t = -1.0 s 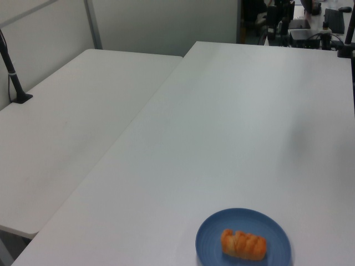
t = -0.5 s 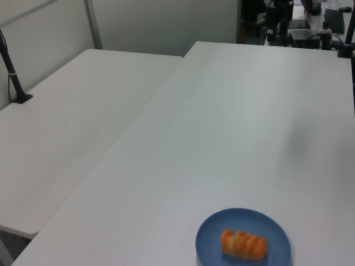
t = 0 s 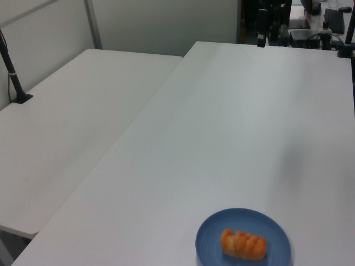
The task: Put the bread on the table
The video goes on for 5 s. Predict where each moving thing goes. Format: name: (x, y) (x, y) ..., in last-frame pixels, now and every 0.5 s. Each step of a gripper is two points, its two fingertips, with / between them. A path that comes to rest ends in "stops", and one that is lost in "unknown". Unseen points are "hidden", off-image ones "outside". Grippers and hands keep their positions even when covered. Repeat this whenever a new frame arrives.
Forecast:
golden bread roll: (243, 245) (243, 245) (243, 245) (243, 245) (243, 245) (242, 243) (227, 224) (219, 167) (212, 122) (203, 101) (201, 109)
gripper: (273, 41)/(261, 47) (271, 69)/(262, 79) (251, 138)/(239, 150) (247, 199)/(235, 219) (252, 227)/(243, 247) (244, 240)/(242, 244) (229, 223)/(227, 226) (222, 172)/(221, 174) (215, 119)/(213, 120) (203, 97)/(201, 98) (206, 107)/(204, 108)

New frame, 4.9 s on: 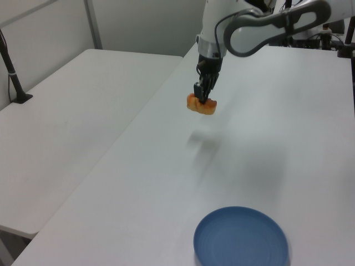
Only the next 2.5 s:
golden bread roll: (201, 105) (201, 123) (199, 125) (195, 127) stops
gripper: (204, 103)/(202, 104) (204, 123)/(202, 124) (204, 123)/(199, 128) (207, 115)/(196, 125) (214, 91)/(201, 100) (248, 64)/(235, 73)

